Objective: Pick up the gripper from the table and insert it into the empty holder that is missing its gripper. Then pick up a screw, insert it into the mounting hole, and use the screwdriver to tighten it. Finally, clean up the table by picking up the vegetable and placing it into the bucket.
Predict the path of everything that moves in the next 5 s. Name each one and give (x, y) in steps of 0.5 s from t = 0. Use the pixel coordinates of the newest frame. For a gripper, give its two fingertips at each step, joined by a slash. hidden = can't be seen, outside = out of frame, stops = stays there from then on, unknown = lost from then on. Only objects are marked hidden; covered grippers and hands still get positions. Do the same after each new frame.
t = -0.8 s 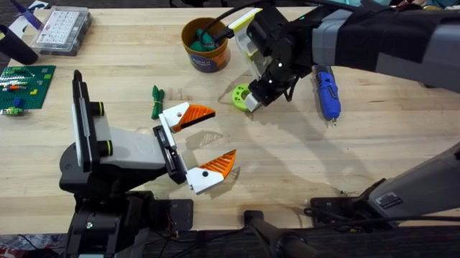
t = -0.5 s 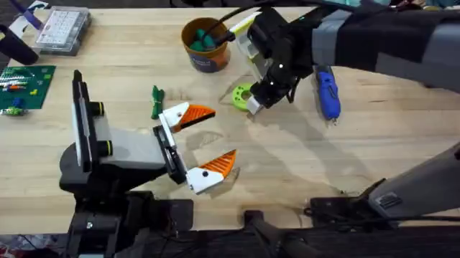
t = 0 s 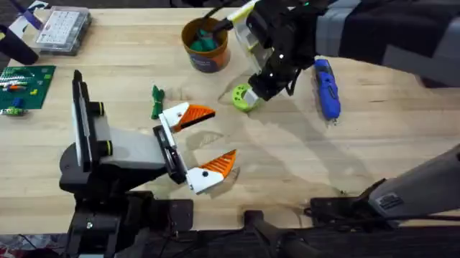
robot's right gripper: (255, 102)/(265, 93) (253, 96)/(263, 88) (250, 91)/(260, 83) (251, 97)/(261, 89) (252, 101)/(262, 93) (252, 101)/(261, 93) (253, 100)/(260, 94) (253, 99)/(259, 95) (256, 98)/(258, 96) (257, 97)/(257, 97) (259, 93)/(259, 93)

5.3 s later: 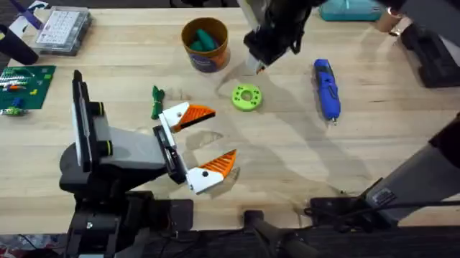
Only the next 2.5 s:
robot's right gripper: (259, 70)/(259, 70) (262, 59)/(262, 59) (237, 62)/(237, 62) (214, 84)/(214, 84) (195, 97)/(195, 97) (185, 85)/(185, 85)

